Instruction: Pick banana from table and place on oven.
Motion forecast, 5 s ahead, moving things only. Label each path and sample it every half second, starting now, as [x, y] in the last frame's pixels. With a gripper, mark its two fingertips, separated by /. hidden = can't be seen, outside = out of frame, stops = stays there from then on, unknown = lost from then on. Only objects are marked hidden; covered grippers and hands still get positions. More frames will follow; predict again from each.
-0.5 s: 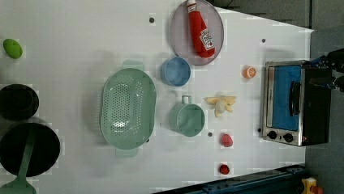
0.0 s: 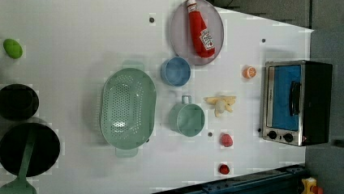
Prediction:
peeled yellow toy banana: [221, 104] [221, 104] [221, 104] [221, 104] [221, 106] [221, 104] [227, 98] [283, 92] [332, 100] [331, 102] [339, 99]
black two-finger gripper: outside outside outside [227, 95]/[240, 112] [217, 102]/[229, 118] [215, 102]/[223, 109] [222, 98]/[230, 105] [277, 90]/[287, 98] [326, 95]/[336, 100] [325, 99]/[336, 105] [334, 96]/[342, 102]

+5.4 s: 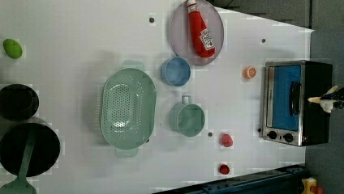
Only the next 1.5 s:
peeled yellow toy banana: [325, 101] [318, 99] stops

